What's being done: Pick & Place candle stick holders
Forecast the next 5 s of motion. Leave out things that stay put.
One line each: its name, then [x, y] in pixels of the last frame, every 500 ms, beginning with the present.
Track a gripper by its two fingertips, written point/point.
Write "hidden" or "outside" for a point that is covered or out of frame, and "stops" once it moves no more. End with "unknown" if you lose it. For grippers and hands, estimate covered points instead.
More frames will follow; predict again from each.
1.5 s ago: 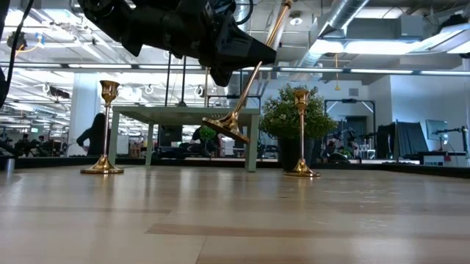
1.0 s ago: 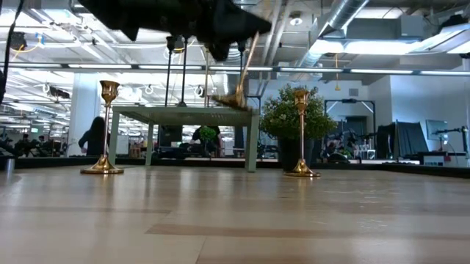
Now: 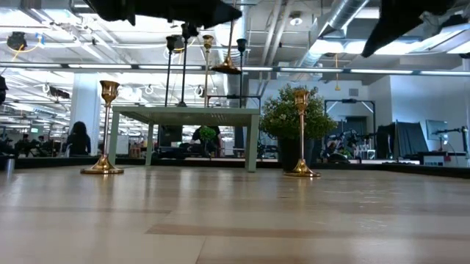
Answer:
tall gold candlestick holder: [232, 23] [228, 37] [225, 50] [219, 58] [218, 65] stops
robot's left gripper: [239, 13]/[240, 13] [238, 39]/[238, 39] [230, 49]/[231, 49] [221, 59]/[222, 58] [221, 61]/[222, 61] [224, 70]/[225, 70] [223, 72]/[227, 71] [220, 62]/[228, 62] [217, 15]/[226, 14] outside [136, 12]/[136, 12]
robot's right gripper: [362, 56]/[362, 56] [353, 71]/[353, 71] [351, 70]/[351, 70] [350, 70]/[350, 70] [350, 69]/[350, 69] [349, 68]/[349, 68] [349, 68]/[349, 68] [351, 71]/[351, 71] [357, 75]/[357, 75] [366, 81]/[366, 81] [373, 100]/[373, 100]

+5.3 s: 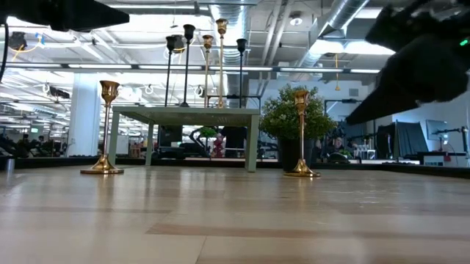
short gold candlestick holder: [302, 134] [302, 134] [302, 134] [302, 134] [302, 134] [302, 134] [301, 134] [299, 131] [286, 110] [259, 71] [248, 61]
robot's left gripper: [128, 16]/[128, 16] [128, 19]/[128, 19] [128, 19]/[128, 19] [128, 22]/[128, 21] [129, 27]/[129, 27] stops
robot's right gripper: [349, 123]/[349, 123] [321, 120]/[321, 120] [315, 123]/[315, 123] [325, 88]/[325, 88] [332, 109]/[332, 109] [324, 124]/[323, 124] [301, 140]/[303, 138] [289, 150]/[290, 149] [280, 116]/[280, 116] [243, 55]/[243, 55] [237, 79]/[237, 79]

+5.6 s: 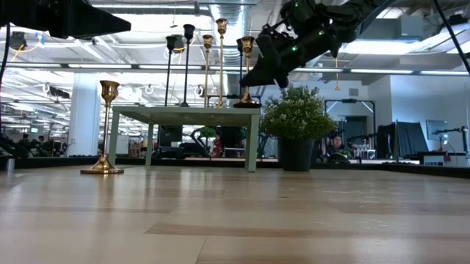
short gold candlestick holder: [248, 73] [244, 66] [240, 59] [214, 53] [207, 55] [215, 72] [227, 73] [230, 76] stops
robot's right gripper: [241, 84]/[241, 84] [242, 85]/[242, 85] [234, 74]/[234, 74] [206, 60]/[206, 60] [199, 60]/[199, 60] [209, 84]/[209, 84] [221, 83]/[221, 83] [225, 88]/[225, 88] stops

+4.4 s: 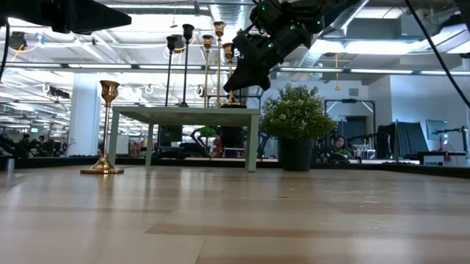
robot's left gripper: [130, 19]/[130, 19] [130, 19]/[130, 19] [130, 19]/[130, 19] [130, 19]/[130, 19] [130, 19]/[130, 19] [130, 19]/[130, 19] [115, 25]/[115, 25] [87, 12]/[87, 12] [91, 71]/[91, 71] [106, 45]/[106, 45] [161, 48]/[162, 48]
robot's right gripper: [226, 90]/[226, 90] [227, 91]/[227, 91] [225, 90]/[225, 90] [225, 90]/[227, 92] [229, 83]/[233, 87] [258, 59]/[260, 64] [262, 74]/[262, 74] [247, 76]/[247, 76] [255, 42]/[255, 42] [257, 41]/[257, 41] [263, 53]/[263, 53]

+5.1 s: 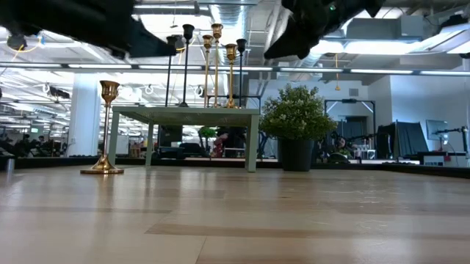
robot's left gripper: [175, 51]/[175, 51] [169, 44]/[169, 44] [162, 65]/[162, 65] [133, 68]/[133, 68] [120, 57]/[120, 57] [118, 66]/[118, 66] [99, 63]/[99, 62] [79, 76]/[79, 76] [81, 97]/[79, 95] [84, 99]/[80, 94] [84, 107]/[80, 102]

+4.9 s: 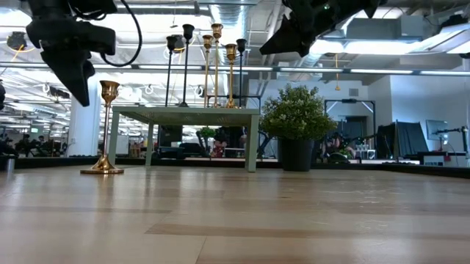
robot's left gripper: [85, 105]/[81, 100] [84, 108]/[80, 104] [106, 84]/[102, 79] [131, 70]/[128, 63] [126, 69]/[126, 68] [117, 48]/[117, 48] [121, 56]/[121, 56] [101, 103]/[101, 103] [81, 128]/[82, 128] [75, 136]/[81, 138] [93, 128]/[108, 128]
robot's right gripper: [261, 52]/[261, 52] [262, 54]/[262, 54] [263, 56]/[263, 56] [264, 58]/[264, 58] [267, 62]/[267, 62] [267, 61]/[267, 61] [268, 64]/[268, 64] [271, 68]/[271, 68] [277, 76]/[277, 76] [278, 77]/[278, 77] [283, 82]/[283, 82]

